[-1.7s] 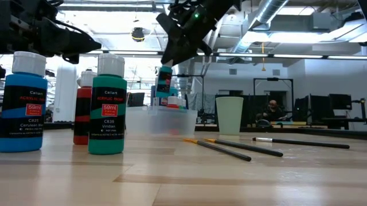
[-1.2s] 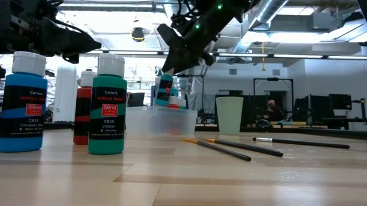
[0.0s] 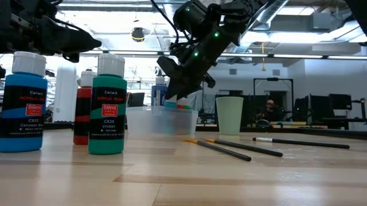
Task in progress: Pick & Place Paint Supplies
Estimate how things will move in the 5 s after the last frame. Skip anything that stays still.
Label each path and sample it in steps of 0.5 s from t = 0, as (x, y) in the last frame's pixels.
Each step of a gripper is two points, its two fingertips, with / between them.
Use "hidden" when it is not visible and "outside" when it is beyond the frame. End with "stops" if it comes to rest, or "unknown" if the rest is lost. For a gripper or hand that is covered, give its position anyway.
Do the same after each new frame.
viridian green paint bottle: (108, 105) (108, 105) (108, 105) (108, 105) (108, 105) (110, 105) (124, 94) (151, 47) (152, 81) (151, 97) (151, 102)
robot's right gripper: (167, 98)/(173, 99) (164, 97)/(173, 98) (136, 37)/(146, 46) outside/(118, 0) (85, 54)/(108, 69) (98, 66)/(112, 74) (118, 57)/(124, 62) (149, 28)/(154, 31) (147, 65)/(153, 66) (146, 80)/(152, 81) (147, 87)/(152, 87)

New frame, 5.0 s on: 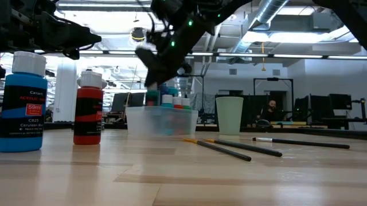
viridian green paint bottle: (151, 102) (153, 108) (155, 113) stops
red paint bottle: (88, 108) (88, 108) (88, 108) (88, 108) (88, 108) (88, 108) (88, 108) (90, 108) (97, 107) (109, 93) (126, 54)
robot's right gripper: (147, 87)/(152, 87) (149, 96)/(155, 96) (150, 98)/(157, 97) (152, 71)/(161, 73) (111, 7)/(123, 22) (78, 34)/(100, 48) (72, 61)/(95, 72) (80, 78)/(99, 85) (95, 90)/(102, 92) (112, 78)/(117, 80) (128, 32)/(133, 36)

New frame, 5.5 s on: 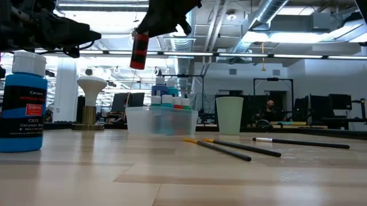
red paint bottle: (140, 48) (152, 57) (148, 55) (143, 61) (138, 68) (144, 84) (144, 92) (143, 100) (144, 105) (145, 108) (146, 112)
robot's right gripper: (140, 33)/(144, 36) (151, 44)/(155, 45) (148, 42)/(153, 45) (144, 46)/(149, 49) (139, 57)/(144, 59) (142, 71)/(147, 72) (141, 81)/(146, 81) (140, 85)/(145, 85) (142, 89)/(146, 89) (145, 92)/(149, 92) (145, 93)/(154, 93)

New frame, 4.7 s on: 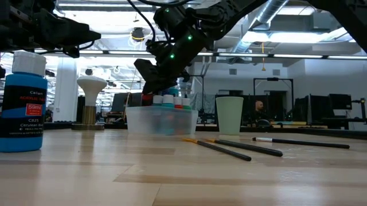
robot's left gripper: (87, 45)/(87, 45) (87, 45)/(87, 45) (86, 44)/(86, 44) (85, 44)/(85, 44) (86, 44)/(86, 44) (86, 44)/(86, 44) (86, 44)/(86, 44) (87, 45)/(87, 45) (88, 50)/(88, 50) stops
robot's right gripper: (145, 93)/(151, 93) (145, 92)/(154, 92) (126, 38)/(136, 42) outside outside outside outside outside outside/(21, 50) outside/(44, 79) (8, 68)/(53, 86)

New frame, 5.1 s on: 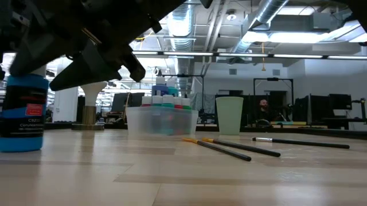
cerulean blue paint bottle: (25, 103) (6, 102) (11, 103) (11, 103) (11, 103) (11, 103) (11, 103) (11, 103) (20, 104) (34, 91) (68, 22)
robot's left gripper: (90, 53)/(90, 53) (87, 41)/(87, 41) (85, 31)/(85, 31) (84, 30)/(84, 30) stops
robot's right gripper: (17, 73)/(53, 86) (47, 88)/(50, 89) (42, 51)/(55, 58) (1, 10)/(51, 41) outside/(40, 35) outside/(29, 55) outside/(28, 71) outside/(29, 78) outside/(36, 90) (18, 89)/(36, 95) (59, 2)/(73, 15)

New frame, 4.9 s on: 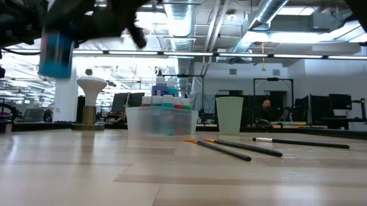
cerulean blue paint bottle: (58, 39) hidden hidden hidden (139, 24) (135, 48) (138, 68) (143, 86) (144, 86) (136, 90) (136, 100)
robot's left gripper: (84, 27)/(84, 27) (84, 27)/(84, 27) (83, 25)/(83, 25) (83, 24)/(83, 24) (83, 24)/(83, 24) (81, 21)/(81, 21) stops
robot's right gripper: (49, 27)/(64, 38) outside outside outside (126, 3)/(135, 8) (127, 40)/(134, 43) (138, 64)/(145, 67) (139, 77)/(146, 79) (140, 79)/(147, 81) (134, 74)/(141, 76) (132, 87)/(139, 88)

